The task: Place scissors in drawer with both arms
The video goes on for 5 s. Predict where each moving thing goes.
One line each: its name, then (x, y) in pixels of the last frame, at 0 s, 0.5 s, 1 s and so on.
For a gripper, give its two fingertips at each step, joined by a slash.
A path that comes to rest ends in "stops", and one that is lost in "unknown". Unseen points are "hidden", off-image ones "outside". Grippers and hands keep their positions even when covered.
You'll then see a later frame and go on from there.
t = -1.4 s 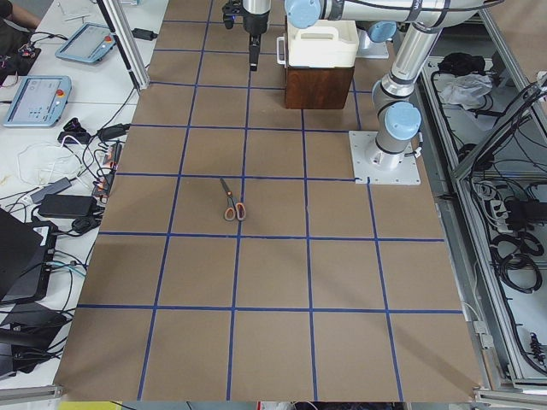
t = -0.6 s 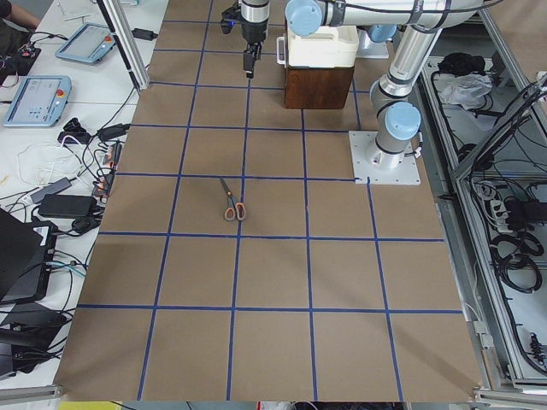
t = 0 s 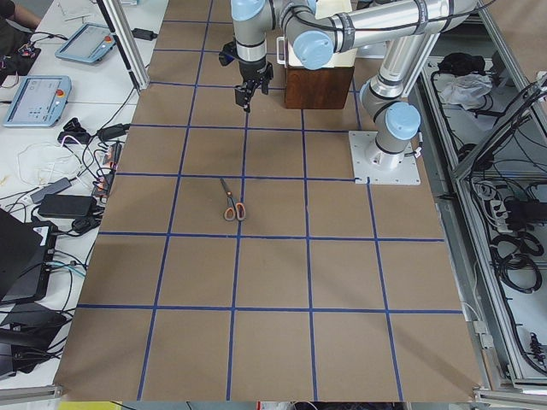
orange-handled scissors: (232, 202) (232, 202) (232, 202) (232, 202) (232, 202) (232, 202) (232, 202) (232, 203) (231, 203) (229, 202) (225, 193)
wooden drawer with white handle: (307, 59) (307, 59) (307, 59) (307, 59) (307, 59) (307, 59) (307, 59) (307, 59) (307, 59) (303, 59) (295, 59)
robot's left gripper: (248, 112)/(265, 96) (254, 151)/(277, 136) (240, 180)/(263, 168) (230, 195)/(252, 185) (225, 201)/(247, 191) (223, 206)/(245, 196) (222, 207)/(244, 197) (223, 207)/(244, 198) (226, 205)/(239, 200) (225, 202)/(232, 199) (221, 197)/(230, 194)
robot's right gripper: (260, 16)/(255, 4) (270, 30)/(256, 27) (274, 35)/(255, 38) (275, 45)/(256, 51) (277, 49)/(259, 55) (279, 49)/(262, 55) (282, 50)/(265, 56) (283, 52)/(266, 58) (281, 54)/(266, 59) (277, 55)/(268, 58) (268, 54)/(262, 56)

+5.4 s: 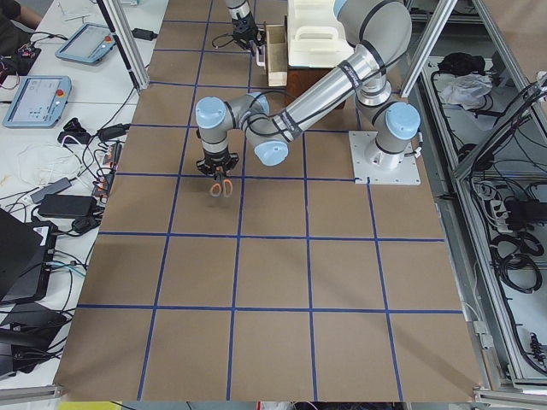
orange-handled scissors: (220, 178) (217, 146) (223, 123) (231, 101) (238, 79) (241, 73) (242, 69) (242, 62) (245, 57) (249, 55) (253, 54)
wooden drawer with white handle: (287, 59) (276, 59) (271, 59) (268, 59) stops
robot's left gripper: (217, 177)/(225, 175) (215, 146)/(224, 144) (221, 113)/(231, 112) (232, 94)/(242, 93) (238, 78)/(247, 78) (240, 75)/(249, 75) (241, 71)/(250, 71) (242, 64)/(250, 63) (239, 58)/(247, 57) (243, 57)/(251, 56) (248, 56)/(255, 55)
robot's right gripper: (260, 55)/(255, 57) (250, 55)/(244, 56) (241, 58)/(236, 59) (238, 57)/(233, 58) (236, 58)/(231, 58) (236, 50)/(226, 51) (239, 16)/(223, 9) outside outside stops

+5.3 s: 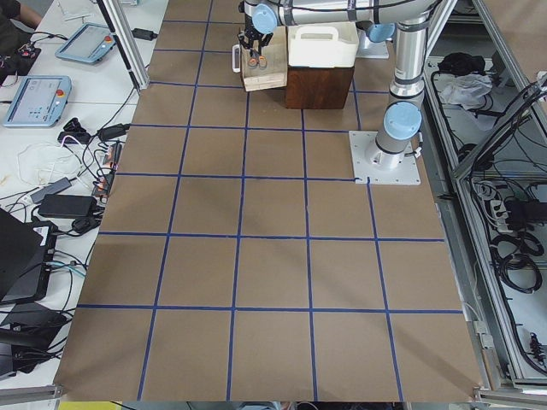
orange-handled scissors: (256, 53) (262, 57) (265, 60) (265, 62) stops
robot's left gripper: (252, 57)/(259, 56) (258, 59)/(265, 58) (263, 61)/(270, 60) (263, 61)/(271, 60) (257, 57)/(274, 54) (247, 52)/(267, 48) (246, 59)/(268, 53) (250, 76)/(273, 67) (253, 83)/(271, 69) (259, 71)/(269, 54) (264, 65)/(268, 50)

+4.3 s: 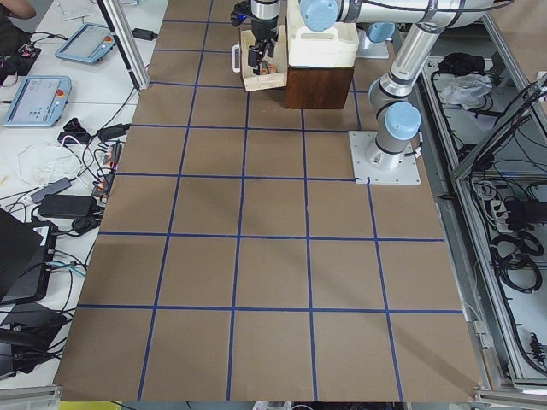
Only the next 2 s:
robot's left gripper: (257, 75)/(270, 60) (262, 66)/(268, 50) (268, 63)/(268, 46) stops

